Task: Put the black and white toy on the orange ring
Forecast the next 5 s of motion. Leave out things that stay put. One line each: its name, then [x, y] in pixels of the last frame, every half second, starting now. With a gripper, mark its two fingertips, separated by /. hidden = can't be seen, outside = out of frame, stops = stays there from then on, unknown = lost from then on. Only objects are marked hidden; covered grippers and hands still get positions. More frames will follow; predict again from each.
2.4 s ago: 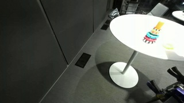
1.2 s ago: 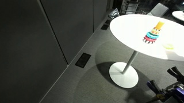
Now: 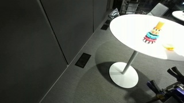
gripper: outside outside outside outside outside outside [183, 25]/[174, 24] [176, 26]/[166, 25] [169, 26]/[160, 26] [165, 27]/[156, 28] [163, 28]/[155, 28]

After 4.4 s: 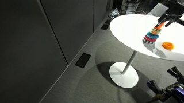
gripper: [165, 27]/[156, 27] [163, 28]/[155, 28] [163, 28]/[154, 28] [163, 28]/[154, 28] [163, 29]/[154, 29] [162, 29]/[154, 29] [160, 29]/[154, 29] [159, 28]/[155, 28] [161, 28]/[154, 28] [162, 27]/[154, 27] [163, 28]/[154, 28]

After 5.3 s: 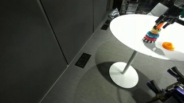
black, white and green striped ring: [156, 29] [156, 29] [156, 29] [156, 29] [156, 29] [156, 29] [152, 28] stops
ring stacking toy with orange post: [153, 33] [153, 33] [153, 33] [153, 33] [153, 33] [153, 33] [150, 32] stops
gripper: [163, 28]/[154, 28] [163, 28]/[154, 28] [163, 28]/[154, 28] [163, 28]/[154, 28] [162, 29]/[154, 28] [161, 29]/[155, 29] [159, 28]/[156, 28] [159, 28]/[156, 28] [163, 29]/[155, 29] [164, 30]/[155, 31] [163, 29]/[154, 30]

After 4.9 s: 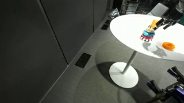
black, white and green striped ring: [151, 28] [151, 28] [151, 28] [151, 28] [151, 28] [151, 28] [152, 28] [154, 23] [157, 19] [161, 14] [165, 13]
gripper: [163, 29]/[154, 30] [162, 28]/[153, 29] [161, 28]/[152, 28] [159, 27]/[151, 28] [157, 27]/[149, 28] [154, 27]/[147, 28] [154, 27]/[148, 27] [157, 23]/[150, 24] [158, 18]/[151, 18] [161, 12]/[154, 13] [168, 12]/[160, 12]

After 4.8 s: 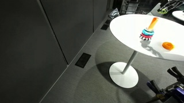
black, white and green striped ring: [163, 11] [169, 16] [173, 23] [176, 30] [176, 37] [174, 41] [173, 42] [172, 44] stops
gripper: [165, 11]/[158, 11] [172, 15]/[164, 16] [176, 24]/[168, 24] [178, 31]/[170, 31] [179, 38]/[171, 38] [177, 42]/[169, 42] [175, 43]/[167, 44] [177, 42]/[167, 43] [181, 40]/[171, 41] outside/[175, 35] outside/[182, 28]

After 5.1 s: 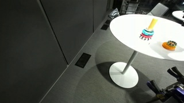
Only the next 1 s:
gripper: outside/[183, 27] outside outside

